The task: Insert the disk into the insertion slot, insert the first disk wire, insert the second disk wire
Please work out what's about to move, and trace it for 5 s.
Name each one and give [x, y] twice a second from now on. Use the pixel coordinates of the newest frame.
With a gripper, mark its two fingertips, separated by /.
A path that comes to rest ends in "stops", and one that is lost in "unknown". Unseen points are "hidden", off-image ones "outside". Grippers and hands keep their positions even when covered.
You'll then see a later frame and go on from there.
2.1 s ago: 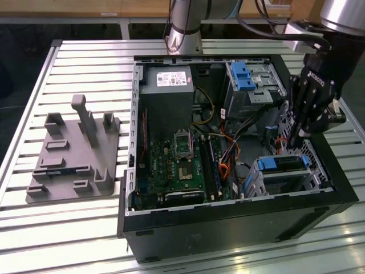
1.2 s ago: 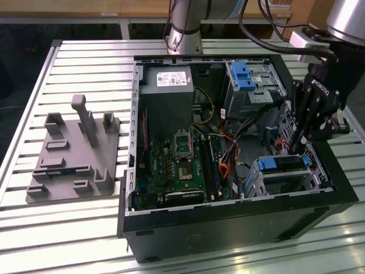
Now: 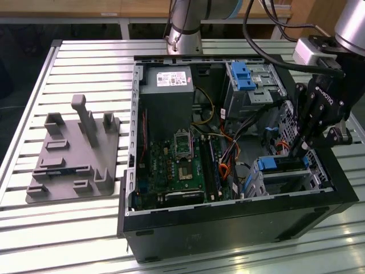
gripper: [297, 135]/[299, 137] [297, 136]/[299, 138] [297, 136]/[299, 138] [297, 136]/[299, 139] [297, 137]/[299, 139] [297, 137]/[299, 139] [296, 138]/[298, 140] [296, 139]/[298, 141] [295, 138]/[299, 143] [296, 132]/[303, 140] [298, 123]/[306, 131]

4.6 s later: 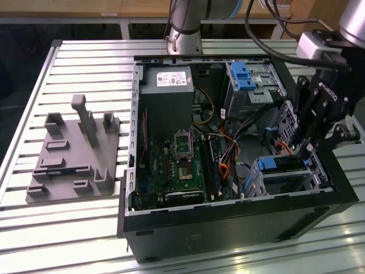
gripper: [296, 130]/[304, 139] [298, 121]/[306, 130] [299, 119]/[307, 128] [295, 118]/[302, 126] [293, 117]/[301, 125] [293, 117]/[301, 126] [293, 117]/[300, 126] [292, 116]/[300, 125] [289, 112]/[296, 120] [287, 111]/[295, 118] [279, 108]/[286, 114]

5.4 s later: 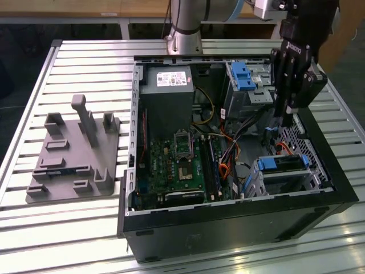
gripper: [276, 111]/[283, 117] [277, 115]/[285, 120] [279, 118]/[288, 122] [278, 119]/[287, 124] [275, 120]/[284, 124] [272, 120]/[280, 125] [270, 118]/[278, 121] [270, 117]/[278, 121] [270, 118]/[278, 122] [270, 119]/[278, 123] [271, 121]/[279, 125]

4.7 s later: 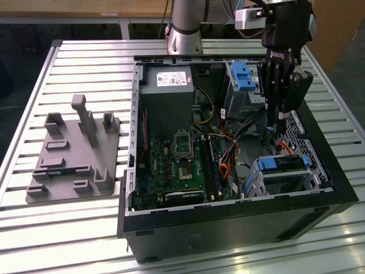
gripper: [270, 120]/[278, 124] [271, 122]/[279, 126] [271, 123]/[279, 127] [271, 123]/[279, 127] [271, 123]/[279, 128] [271, 124]/[279, 128] [271, 124]/[279, 128] [272, 125]/[278, 128] stops

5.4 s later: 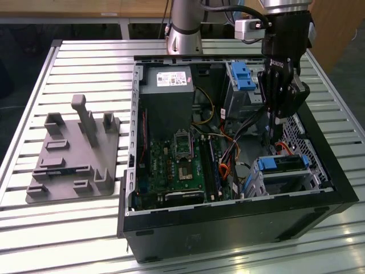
gripper: [274, 127]/[276, 128] [275, 127]/[276, 128] [280, 126]/[281, 127] [279, 126]/[280, 127] [280, 125]/[281, 126] [280, 126]/[282, 126] [279, 126]/[280, 127] [277, 126]/[278, 127] [278, 127]/[279, 128] [280, 128]/[281, 129] [281, 130]/[283, 131]

